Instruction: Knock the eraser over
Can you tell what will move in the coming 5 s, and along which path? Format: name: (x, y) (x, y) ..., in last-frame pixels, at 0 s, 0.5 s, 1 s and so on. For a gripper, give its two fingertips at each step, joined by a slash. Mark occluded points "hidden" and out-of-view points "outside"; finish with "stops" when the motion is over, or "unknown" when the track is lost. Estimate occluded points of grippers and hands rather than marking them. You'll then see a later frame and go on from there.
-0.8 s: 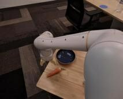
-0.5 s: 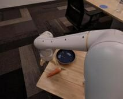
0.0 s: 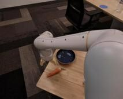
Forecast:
robot's right gripper: (43, 65)/(55, 64) (43, 65)/(55, 64) (43, 65)/(55, 64) (43, 65)/(55, 64) (43, 65)/(55, 64) (43, 65)/(55, 64) (43, 65)/(55, 64) (43, 65)/(55, 64) (52, 63)/(64, 63) (70, 63)/(82, 66) (72, 64)/(84, 67)

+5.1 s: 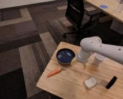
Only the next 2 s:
robot's right gripper: (72, 64)/(84, 68) (84, 67)/(95, 72) (91, 69)/(103, 75) (97, 72)/(110, 79) (101, 73)/(114, 81)

